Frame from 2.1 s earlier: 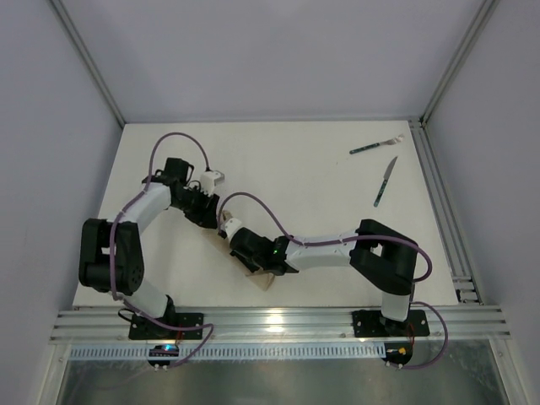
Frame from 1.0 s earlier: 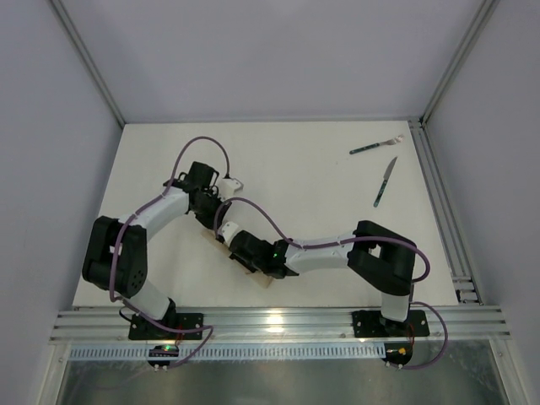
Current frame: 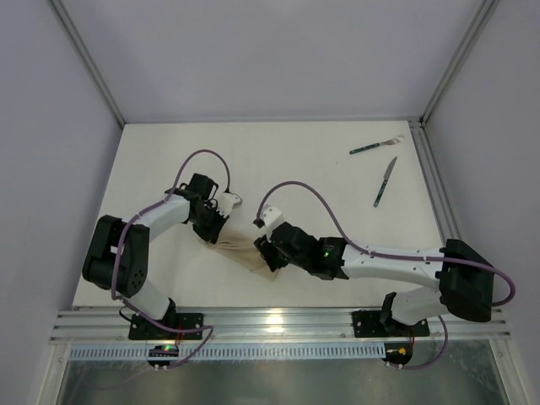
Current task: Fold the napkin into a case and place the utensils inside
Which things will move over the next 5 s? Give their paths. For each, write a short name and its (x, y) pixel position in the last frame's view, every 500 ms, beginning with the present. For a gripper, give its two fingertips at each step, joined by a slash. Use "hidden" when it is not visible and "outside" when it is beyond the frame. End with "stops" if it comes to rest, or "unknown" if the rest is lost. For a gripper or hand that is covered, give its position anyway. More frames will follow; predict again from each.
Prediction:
robot's left gripper: (215, 242)/(216, 242) (215, 242)/(216, 242) (216, 242)/(216, 242) (216, 243)/(216, 243) (216, 243)/(216, 243) (216, 243)/(216, 243) (216, 243)/(216, 243) (220, 237)/(225, 251) (256, 248)/(254, 270) (262, 257)/(260, 269) (261, 260)/(261, 266)
robot's right gripper: (263, 254)/(275, 243) (268, 265)/(277, 261) (282, 255)/(282, 255) (284, 243)/(285, 243) (280, 221)/(290, 216) (276, 226)/(276, 226) (278, 242)/(278, 242) (275, 249)/(275, 249) (275, 254)/(275, 253) (274, 254)/(275, 253) (274, 258)/(277, 252)

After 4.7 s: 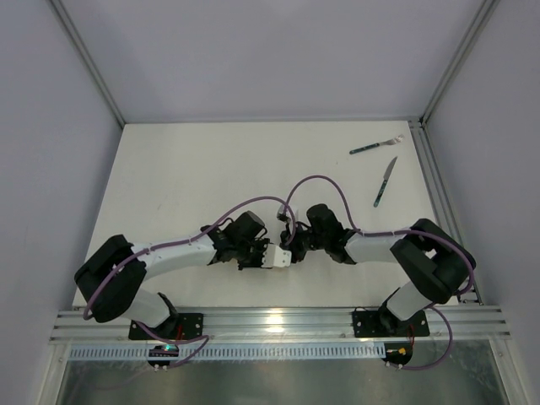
beige cloth napkin: (248, 252) (249, 254) (250, 256) (250, 258) (248, 259) (238, 255) (237, 255) (236, 239) (235, 231) (238, 228) (240, 227)
robot's left gripper: (262, 260)/(261, 265) (261, 262)/(261, 265) (260, 266)/(260, 269) (259, 264)/(258, 269) (242, 252)/(242, 268) (191, 231)/(203, 242) (197, 244)/(200, 247) (205, 221)/(205, 221) (203, 197)/(213, 205) (232, 238)/(234, 247) (240, 248)/(243, 260)
robot's right gripper: (274, 256)/(276, 253) (275, 262)/(278, 254) (271, 271)/(273, 261) (268, 269)/(269, 265) (268, 266)/(268, 266) (265, 266)/(265, 266) (264, 267)/(264, 266) (256, 260)/(256, 260) (249, 255)/(249, 255) (250, 248)/(250, 248) (249, 244)/(249, 244)

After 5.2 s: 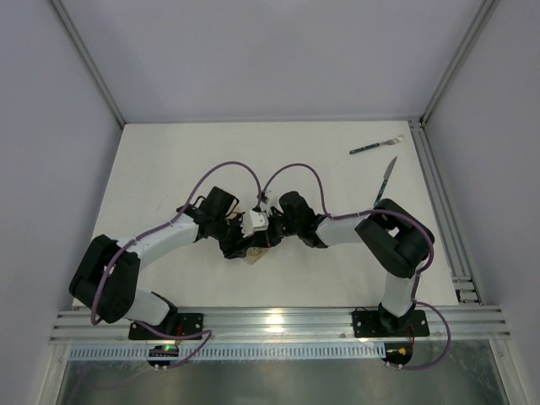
beige cloth napkin: (240, 227) (240, 227) (240, 227) (240, 227) (240, 228) (241, 229) (241, 230) (238, 244) (237, 245) (236, 248) (242, 246)
robot's left gripper: (242, 243)/(245, 256) (243, 248)/(245, 254) (241, 246)/(243, 254) (241, 246)/(243, 252) (241, 252)/(241, 252) (244, 258)/(244, 258) (243, 252)/(243, 252) (238, 259)/(238, 260) (210, 233)/(215, 240) (204, 221)/(211, 225) (224, 218)/(224, 218)
robot's right gripper: (249, 244)/(249, 244) (250, 245)/(250, 245) (250, 245)/(250, 245) (250, 245)/(250, 245) (248, 246)/(248, 246) (243, 243)/(243, 243) (244, 253)/(244, 253) (243, 266)/(243, 266) (243, 269)/(243, 269) (242, 273)/(242, 273) (242, 275)/(242, 274)

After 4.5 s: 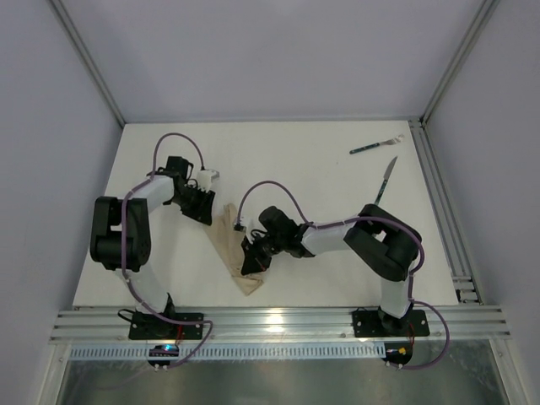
beige cloth napkin: (235, 248) (242, 245) (249, 243) (246, 233) (248, 229) (248, 227) (248, 226) stops
robot's left gripper: (205, 221)/(211, 224) (228, 216)/(228, 216) (263, 196)/(270, 203) (203, 201)/(215, 208) (197, 254)/(207, 261) (210, 257)/(212, 259) (214, 252)/(214, 252) (212, 244)/(212, 244) (200, 219)/(207, 224) (215, 228)/(220, 234) (216, 233)/(218, 234)
robot's right gripper: (242, 273)/(242, 273) (242, 274)/(242, 274) (238, 264)/(238, 264) (229, 250)/(229, 250) (225, 241)/(225, 241) (227, 240)/(227, 240) (225, 238)/(225, 238) (222, 242)/(222, 242) (220, 238)/(220, 238) stops

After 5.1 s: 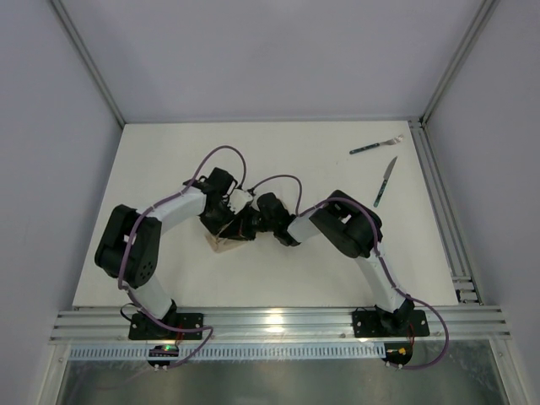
beige cloth napkin: (245, 224) (243, 223) (242, 222) (240, 221) (241, 221) (241, 220) (241, 218) (240, 218) stops
robot's left gripper: (217, 233)/(217, 233) (220, 231)/(220, 231) (220, 230)/(220, 230) (211, 224)/(215, 229) (213, 228)/(220, 235) (212, 232)/(217, 238) (215, 233)/(215, 233) (210, 211)/(216, 217) (209, 218)/(213, 222) (213, 222)/(213, 222) (213, 216)/(213, 216)
robot's right gripper: (221, 236)/(221, 236) (219, 234)/(219, 234) (215, 232)/(215, 232) (214, 229)/(215, 230) (215, 227)/(215, 227) (215, 226)/(215, 226) (217, 224)/(218, 225) (217, 224)/(217, 224) (217, 224)/(217, 224) (217, 224)/(217, 224) (210, 217)/(210, 217)

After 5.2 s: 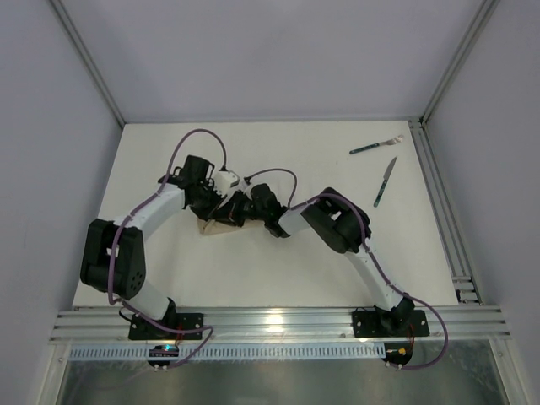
beige cloth napkin: (236, 215) (236, 214) (237, 213) (237, 213) (237, 213) (237, 213) (235, 212) (229, 211) stops
robot's left gripper: (214, 217)/(214, 217) (211, 221)/(211, 221) (209, 220)/(209, 220) (210, 220)/(210, 220) (210, 218)/(210, 218) (210, 218)/(210, 218) (210, 217)/(210, 217) (205, 215)/(205, 215) (197, 200)/(201, 203) stops
robot's right gripper: (210, 218)/(210, 218) (209, 216)/(209, 216) (217, 215)/(220, 219) (237, 224)/(237, 224) (225, 217)/(226, 217) (217, 216)/(219, 217) (214, 213)/(214, 213) (205, 210)/(205, 210) stops

